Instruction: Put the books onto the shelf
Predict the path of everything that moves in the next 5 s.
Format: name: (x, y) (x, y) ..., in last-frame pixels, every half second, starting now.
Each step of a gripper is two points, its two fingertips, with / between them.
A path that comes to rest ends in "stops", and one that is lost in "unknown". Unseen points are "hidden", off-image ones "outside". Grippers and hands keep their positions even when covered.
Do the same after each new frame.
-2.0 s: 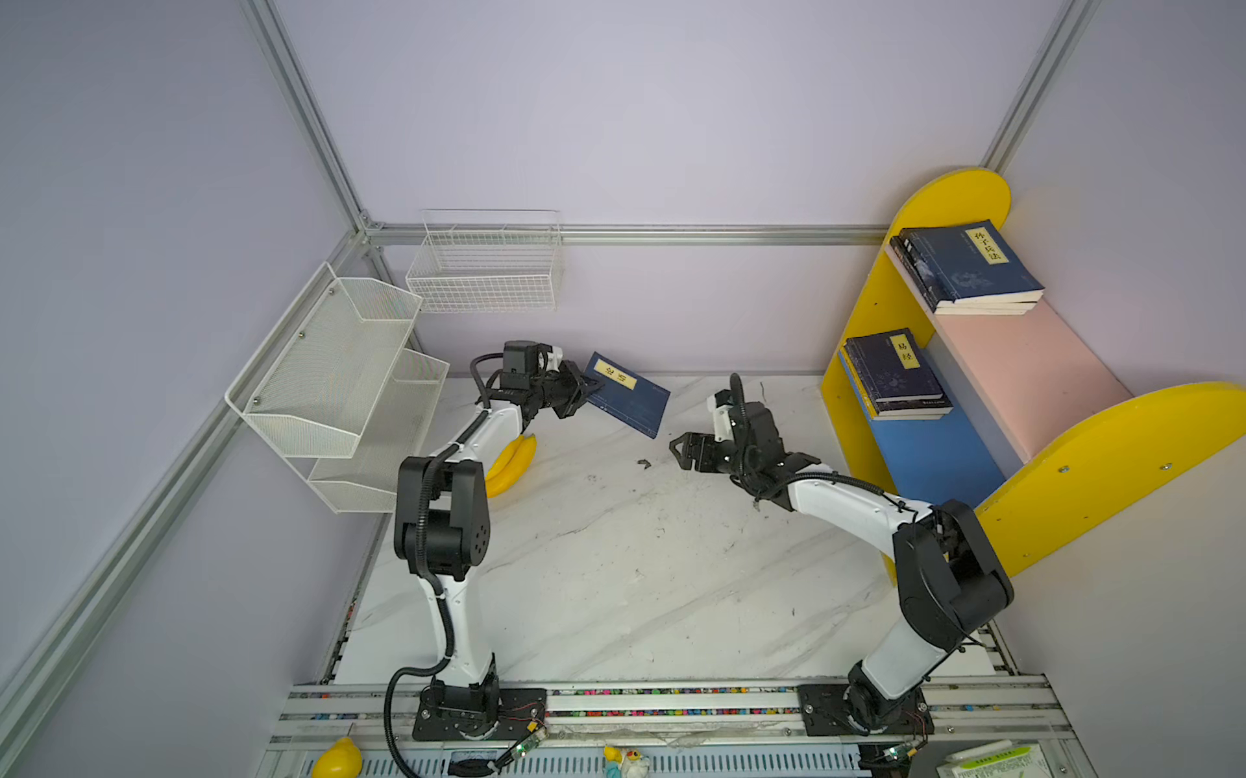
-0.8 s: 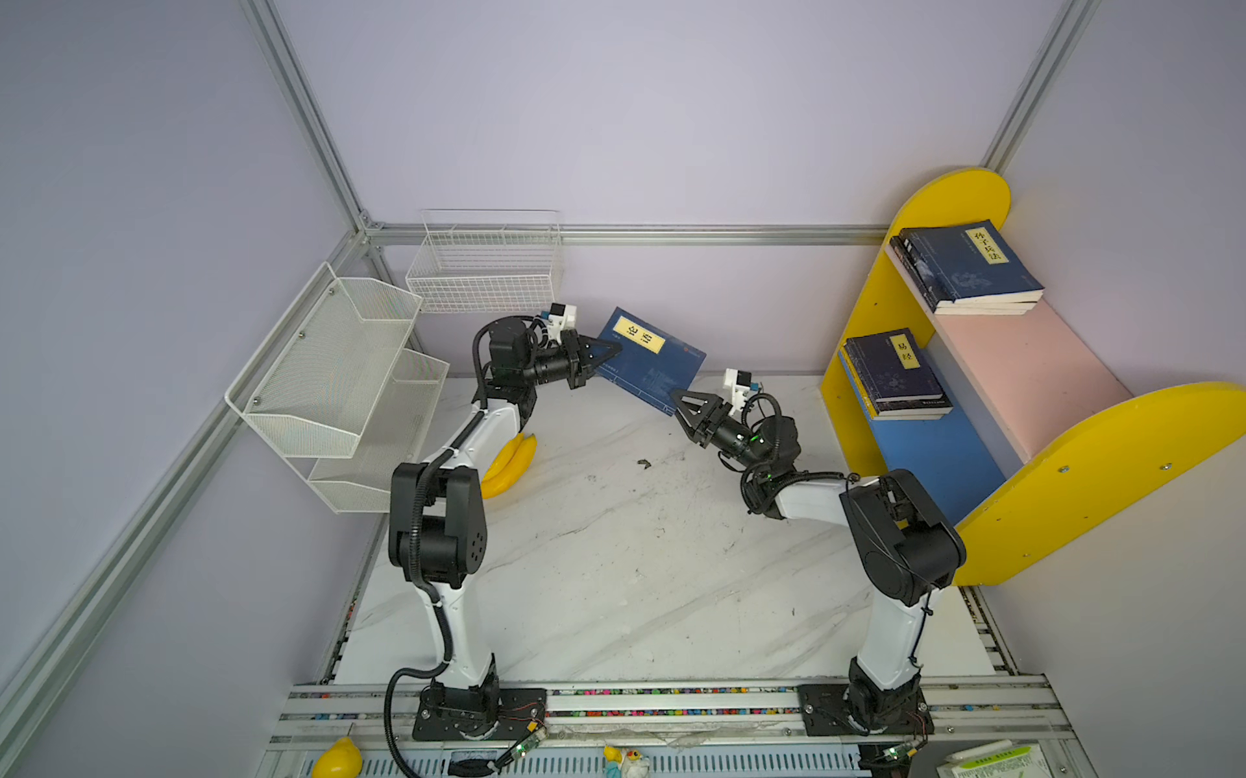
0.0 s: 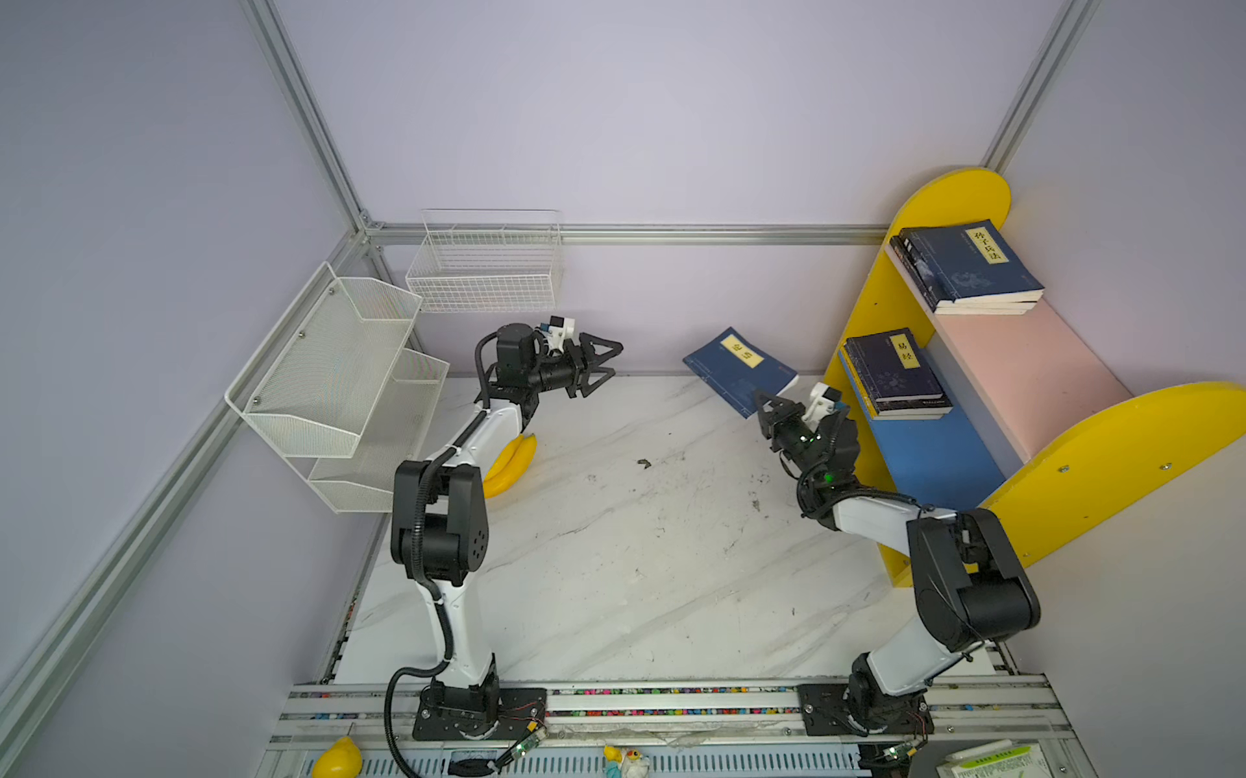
dark blue book with yellow label: (740, 371) (878, 356) (899, 356) stops
robot's right gripper: (754, 393)/(754, 396) (881, 376)/(881, 380) (907, 369)/(907, 374) (909, 372)/(909, 376) (904, 374)/(904, 379) (902, 375)/(902, 380) (899, 373)/(900, 381) (898, 373)/(899, 377) (898, 375)/(899, 379) (900, 366)/(905, 386) (896, 364)/(905, 391)

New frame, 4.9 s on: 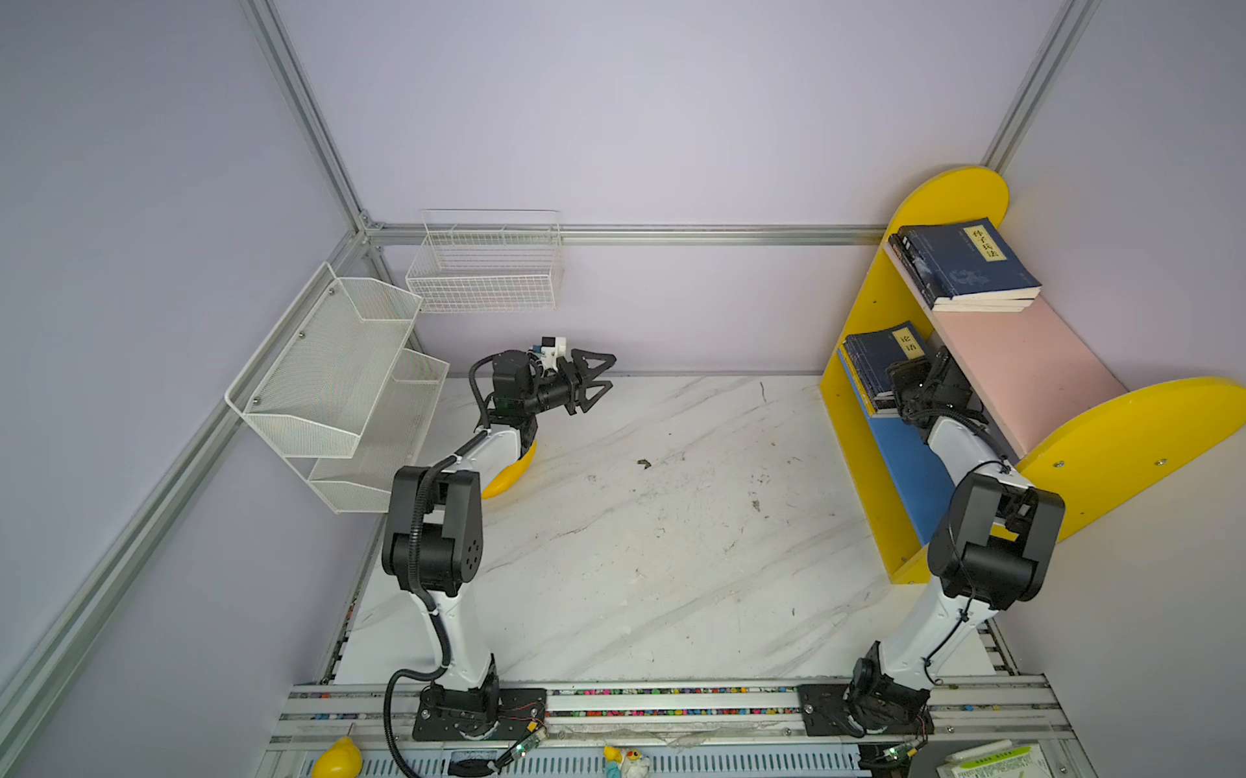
robot's left gripper: (611, 382)/(614, 358) (612, 386)/(615, 362) (612, 390)/(615, 367) (612, 391)/(614, 368) (613, 391)/(614, 367) (611, 403)/(617, 375) (581, 398)/(615, 387) (463, 491)/(514, 481) stops
robot's right gripper: (896, 364)/(904, 389) (896, 365)/(907, 393) (896, 363)/(909, 393) (904, 371)/(917, 402) (910, 392)/(924, 425) (860, 411)/(881, 444) (735, 402)/(771, 422) (750, 420)/(797, 431) (778, 423)/(827, 436) (805, 455)/(853, 469) (807, 440)/(853, 450)

